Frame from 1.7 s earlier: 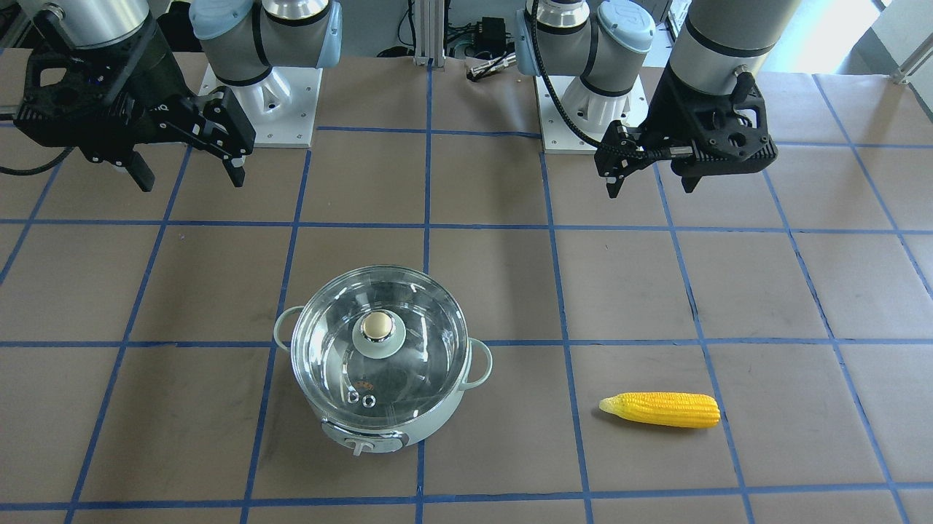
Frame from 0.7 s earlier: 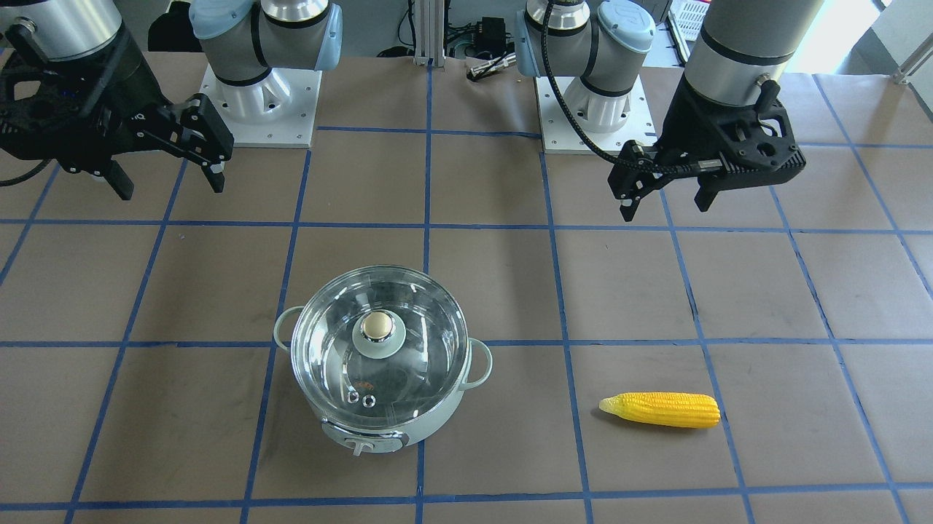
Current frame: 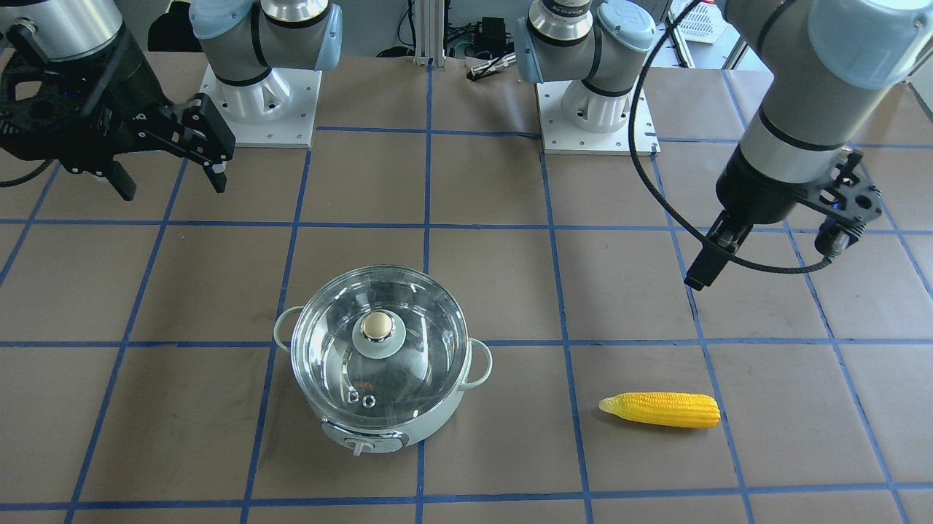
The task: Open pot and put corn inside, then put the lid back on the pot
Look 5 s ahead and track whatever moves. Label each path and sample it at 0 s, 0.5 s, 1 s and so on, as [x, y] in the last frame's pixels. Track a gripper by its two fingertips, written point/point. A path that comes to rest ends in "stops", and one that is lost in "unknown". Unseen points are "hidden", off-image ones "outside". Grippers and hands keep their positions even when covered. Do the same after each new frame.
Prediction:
glass pot lid: [379, 344] [379, 344] [379, 344] [379, 344] [379, 344] [379, 344] [379, 344] [379, 344] [379, 344] [380, 344] [359, 335]
robot's left gripper: [721, 239]/[692, 285] [717, 269]/[712, 326] [696, 303]/[699, 360] [690, 344]/[697, 401] [682, 359]/[688, 414] [679, 375]/[685, 430] [675, 377]/[681, 431] [676, 387]/[683, 440] [678, 402]/[683, 429] [686, 399]/[692, 427] [678, 397]/[682, 420]
robot's right gripper: [219, 188]/[135, 194] [219, 188]/[135, 194] [220, 188]/[137, 194] [214, 220]/[127, 222] [312, 280]/[232, 273] [392, 324]/[324, 308] [396, 339]/[334, 319] [397, 344]/[338, 324] [396, 345]/[341, 326] [397, 342]/[356, 328] [394, 341]/[362, 330]

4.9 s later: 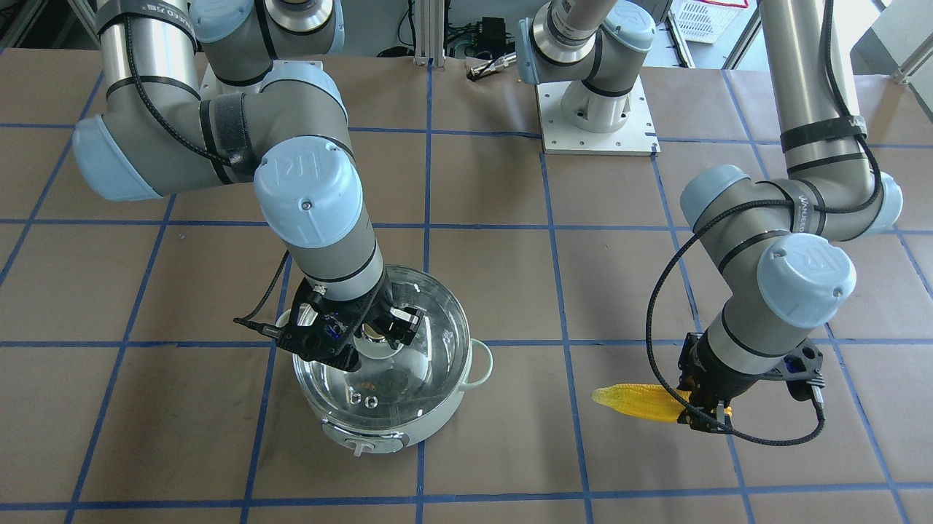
glass pot lid: [380, 344] [293, 309] [205, 275] [159, 262] [122, 254] [86, 247] [88, 245] [96, 244] [138, 259] [222, 296] [308, 325]
yellow corn cob: [662, 403] [608, 387] [554, 370] [501, 359] [448, 349] [394, 339] [388, 348] [388, 360] stops
robot's left gripper: [679, 399]/[684, 421] [665, 392]/[669, 414] [586, 370]/[588, 392] [482, 343]/[480, 363] [420, 332]/[415, 350] [413, 338]/[407, 356] [411, 340]/[405, 360] [392, 307]/[373, 354] [416, 315]/[378, 354] [528, 326]/[481, 359] [626, 286]/[570, 313]
robot's right gripper: [394, 342]/[362, 331] [384, 322]/[350, 312] [246, 265]/[206, 262] [97, 224]/[52, 228] [90, 226]/[46, 231] [93, 227]/[50, 232] [95, 227]/[51, 232] [97, 227]/[53, 231] [137, 227]/[94, 229] [227, 271]/[185, 272] [332, 314]/[294, 311]

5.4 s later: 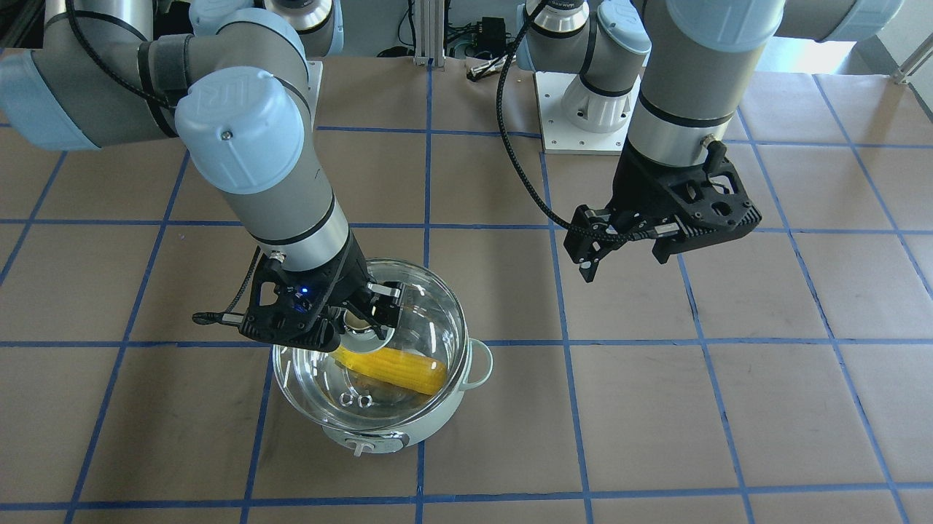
robot's left gripper: [655, 259]/[588, 276] [662, 237]/[590, 246] [666, 234]/[594, 242] [684, 243]/[610, 246] [684, 234]/[613, 243] [683, 229]/[614, 241] [680, 229]/[611, 240] [665, 230]/[596, 238] stops
robot's right gripper: [381, 331]/[345, 326] [394, 342]/[360, 335] [392, 342]/[359, 336] [392, 344]/[359, 337] [392, 343]/[359, 336] [392, 341]/[359, 334] [392, 339]/[360, 331] [394, 336]/[361, 327] [398, 336]/[356, 325] [400, 324]/[347, 313] [328, 252]/[252, 250]

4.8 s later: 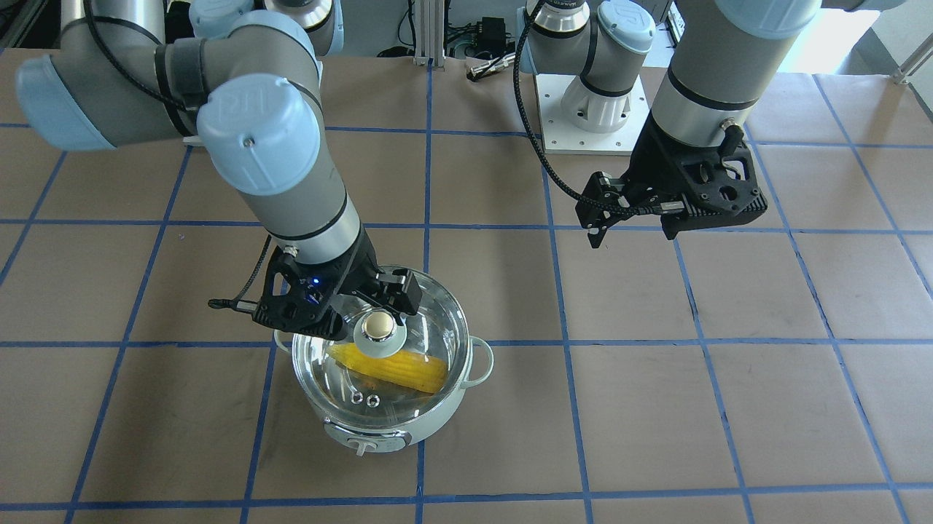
robot's right gripper: [382, 293]/[316, 287] [269, 204]/[186, 207] [248, 175]/[164, 180] [246, 175]/[161, 181] [240, 183]/[153, 189] [225, 189]/[136, 195] stops

